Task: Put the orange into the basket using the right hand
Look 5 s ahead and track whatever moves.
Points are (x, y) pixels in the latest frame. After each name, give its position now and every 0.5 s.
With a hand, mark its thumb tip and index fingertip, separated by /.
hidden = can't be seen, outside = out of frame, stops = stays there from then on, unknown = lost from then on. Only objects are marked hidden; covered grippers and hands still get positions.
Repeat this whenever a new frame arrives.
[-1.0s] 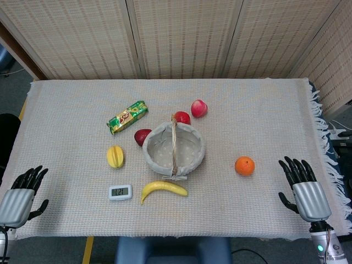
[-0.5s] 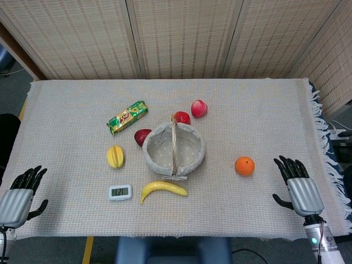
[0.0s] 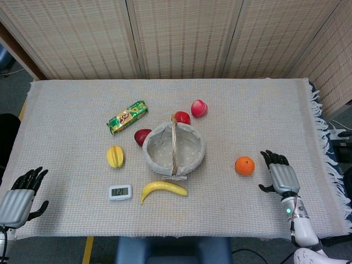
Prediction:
orange: (245, 166) (245, 166) (244, 165) (234, 151) (206, 143) (188, 145) (190, 146) (190, 146) (186, 148) (188, 153) (185, 148)
right robot hand: (260, 185)/(261, 152) (238, 180)/(238, 150) (240, 172)/(239, 154) (232, 160)/(231, 140) (203, 152)/(202, 133) (185, 154)/(183, 134) (188, 156)/(186, 136) (189, 155)/(187, 135) (184, 154)/(186, 119) (193, 161)/(191, 124) (250, 185)/(247, 148)

